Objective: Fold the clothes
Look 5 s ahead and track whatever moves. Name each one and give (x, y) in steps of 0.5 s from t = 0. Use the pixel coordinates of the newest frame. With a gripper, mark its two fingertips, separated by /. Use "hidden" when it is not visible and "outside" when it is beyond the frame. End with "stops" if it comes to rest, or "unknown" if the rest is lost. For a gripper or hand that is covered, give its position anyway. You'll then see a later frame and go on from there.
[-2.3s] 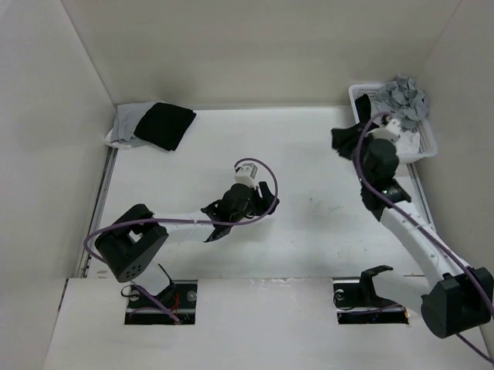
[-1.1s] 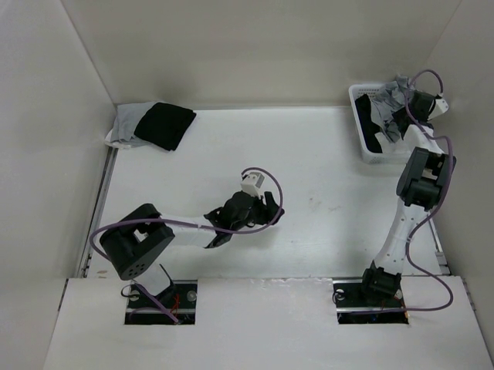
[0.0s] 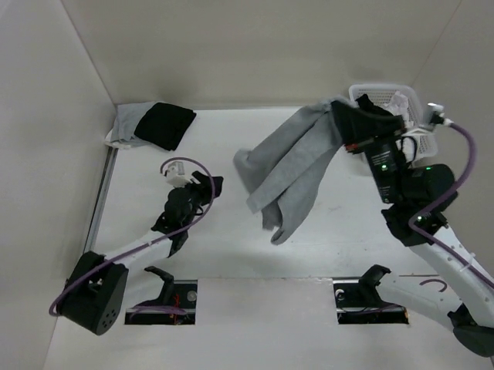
grey tank top: (289, 166) (275, 207) (271, 211) (271, 211) (271, 211) (271, 211) (271, 211) (270, 210) (270, 174) (253, 187) (264, 176)
robot's left gripper: (208, 183)/(219, 177) (196, 190)/(205, 182) (229, 205)/(242, 202) (231, 197)/(242, 196) (285, 239)/(294, 243) (282, 250)/(294, 257) (288, 245)/(291, 247) (278, 232)/(280, 234) (229, 149)/(233, 149) (182, 110)/(185, 111) (185, 103)/(190, 104)
robot's right gripper: (331, 99)/(331, 99) (290, 161)/(295, 164) (300, 200)/(305, 203) (305, 226)/(311, 228) (308, 233)/(314, 235) (311, 232)/(314, 234) (311, 233)/(315, 235) (308, 231)/(308, 231) (327, 154)/(327, 154) (344, 110)/(344, 110) (372, 90)/(372, 90)

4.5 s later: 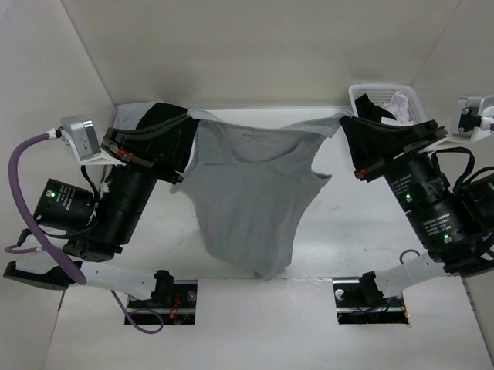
grey tank top: (253, 187) (264, 176) (262, 167) (256, 128) (244, 144) (246, 178) (243, 178) (240, 173) stops
robot's left gripper: (192, 112)/(196, 113) (188, 95)/(193, 95) (206, 83)/(210, 83) (183, 63)/(187, 63) (167, 66)/(172, 66) (196, 77)/(200, 77) (203, 88)/(214, 86) (193, 192)/(198, 190) (189, 234)/(196, 228) (195, 236)/(198, 234) (193, 226)/(195, 224)
robot's right gripper: (346, 111)/(346, 111) (355, 81)/(355, 81) (303, 69)/(303, 69) (328, 65)/(328, 65) (332, 74)/(332, 74) (298, 59)/(298, 59) (299, 90)/(305, 92) (278, 193)/(278, 193) (293, 212)/(293, 212) (297, 211)/(300, 211) (298, 214)/(304, 215)

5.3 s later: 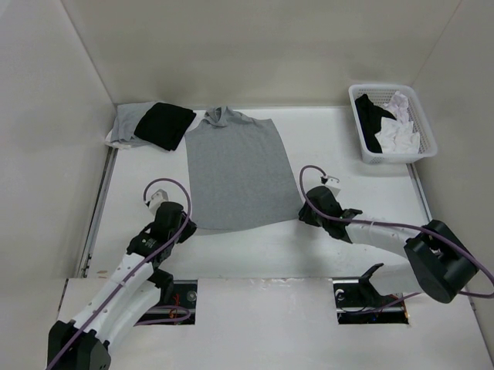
grey tank top: (240, 173) (240, 173) (240, 173) (249, 167) (251, 173) (249, 145) (251, 81) (248, 124) (245, 183) (244, 189) (247, 167)
robot's left gripper: (192, 225)/(194, 224) (188, 224)/(191, 222) (189, 223)/(191, 222) (186, 186)/(188, 185) (102, 120)/(103, 119) (165, 86)/(167, 84) (155, 49)/(157, 46) (167, 126)/(169, 125) (173, 209)/(175, 208) (189, 176)/(190, 175) (200, 116)/(207, 109)
robot's right gripper: (300, 212)/(306, 214) (303, 214)/(308, 215) (302, 215)/(303, 215) (314, 179)/(314, 179) (410, 91)/(410, 91) (332, 58)/(332, 58) (339, 17)/(339, 17) (319, 135)/(319, 135) (300, 252)/(300, 252) (308, 188)/(308, 188) (299, 116)/(304, 119)

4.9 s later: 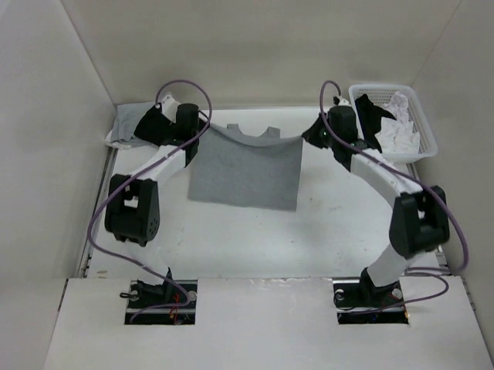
grey tank top: (247, 167) (248, 164) (249, 164) (249, 164) (249, 164) (248, 172) (247, 198) (247, 213) stops
robot's left gripper: (199, 122)/(201, 120) (191, 157)/(197, 151) (186, 196)/(191, 188) (191, 192)/(193, 188) (192, 191)/(194, 189) (190, 176)/(191, 175) (159, 151)/(161, 150) (187, 164)/(189, 162) (190, 158)/(192, 157) (184, 186)/(185, 184) (183, 217)/(187, 212)
robot's right gripper: (304, 135)/(304, 135) (300, 156)/(301, 156) (296, 194)/(298, 195) (296, 202)/(302, 205) (294, 202)/(296, 204) (297, 196)/(297, 196) (332, 177)/(332, 177) (306, 168)/(306, 168) (305, 162)/(305, 162) (303, 206)/(303, 206) (304, 223)/(309, 226)

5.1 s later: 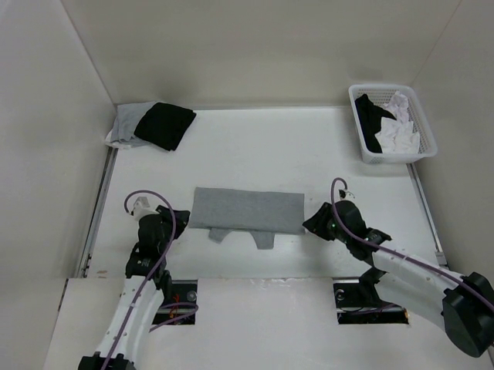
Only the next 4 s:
grey tank top: (247, 212) (247, 212) (260, 211) (261, 213) (251, 215) (247, 216) stops
robot's left gripper: (183, 217)/(187, 212) (191, 210)/(195, 205) (219, 207)/(224, 203) (212, 193)/(217, 190) (189, 194)/(193, 190) (221, 205)/(225, 203) (230, 222)/(234, 220) (215, 209)/(222, 206) (174, 209)/(186, 200)
robot's right gripper: (304, 223)/(309, 226) (301, 217)/(302, 218) (316, 198)/(316, 198) (269, 194)/(269, 194) (229, 213)/(232, 212) (249, 204)/(249, 204) (260, 221)/(260, 221) (267, 208)/(272, 209) (309, 173)/(316, 177)

